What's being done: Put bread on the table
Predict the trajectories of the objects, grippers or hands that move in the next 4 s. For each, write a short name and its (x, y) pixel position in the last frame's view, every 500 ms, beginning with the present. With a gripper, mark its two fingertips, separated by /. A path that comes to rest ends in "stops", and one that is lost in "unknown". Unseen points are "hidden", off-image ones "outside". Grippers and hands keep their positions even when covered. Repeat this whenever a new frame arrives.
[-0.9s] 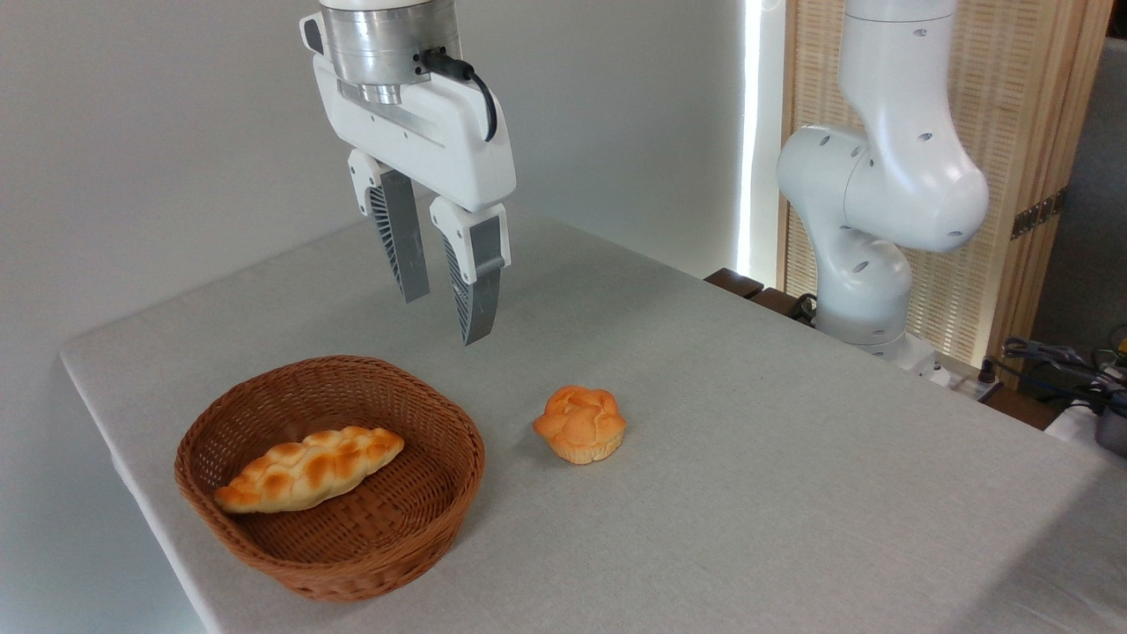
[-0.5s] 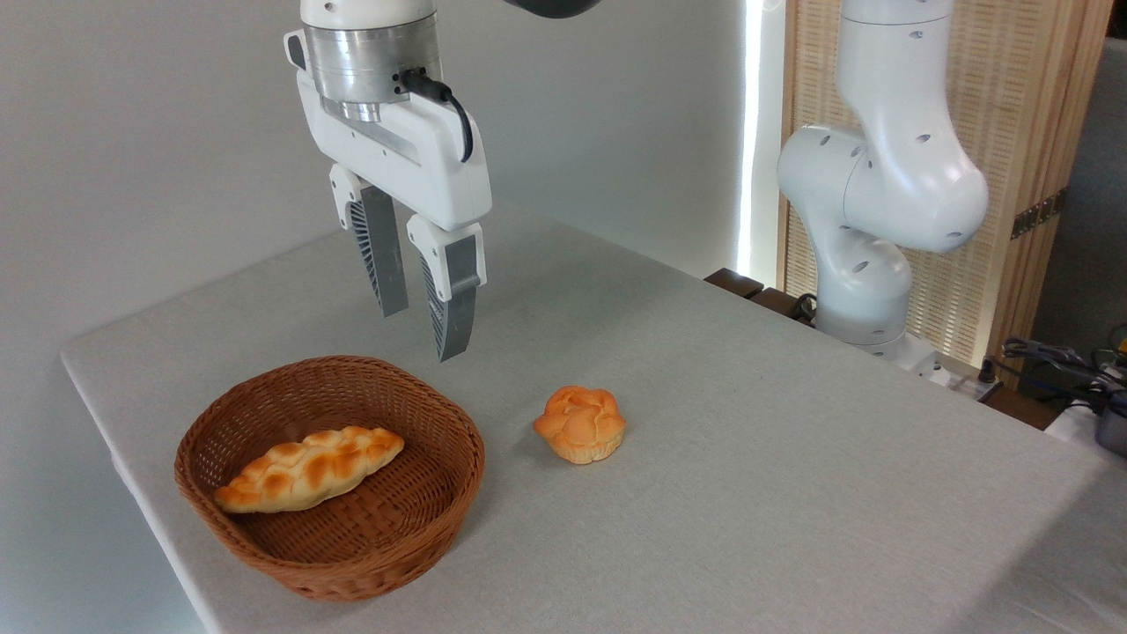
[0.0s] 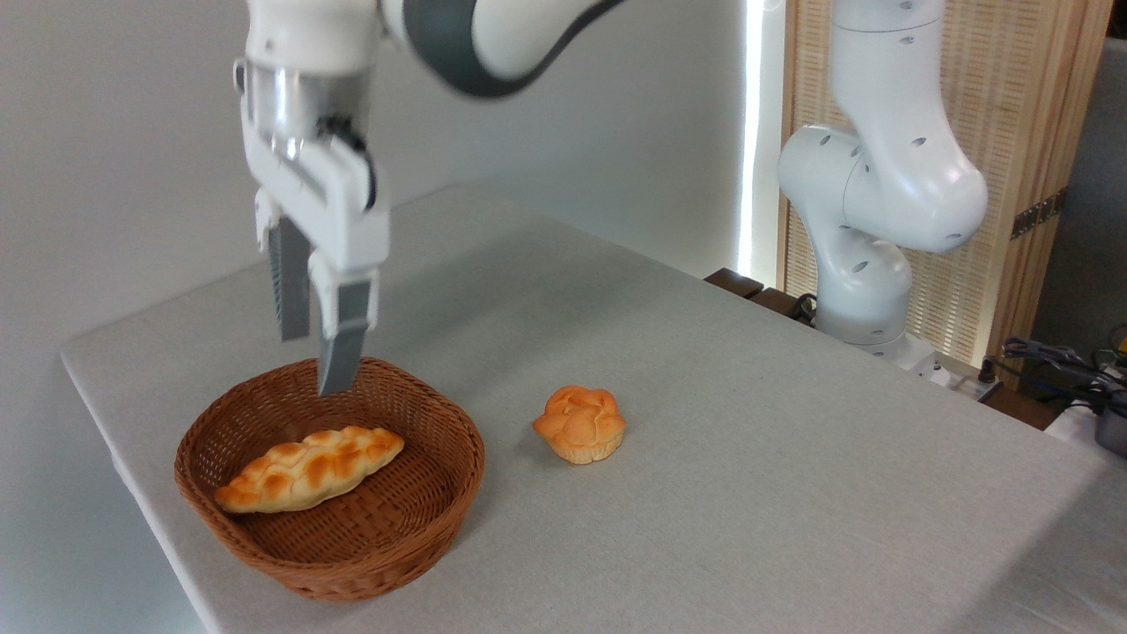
long braided bread loaf: (310, 470) (310, 470) (310, 470) (308, 470) (273, 397) (415, 317) (503, 329) (536, 358) (546, 368)
robot gripper: (294, 338)/(333, 393) (309, 403)/(342, 456) (317, 438)/(345, 487) (323, 452)/(338, 476) (292, 377)/(305, 393) (426, 294)/(441, 309) (509, 311)/(524, 325) (488, 298)/(514, 327) (430, 268)/(470, 309)

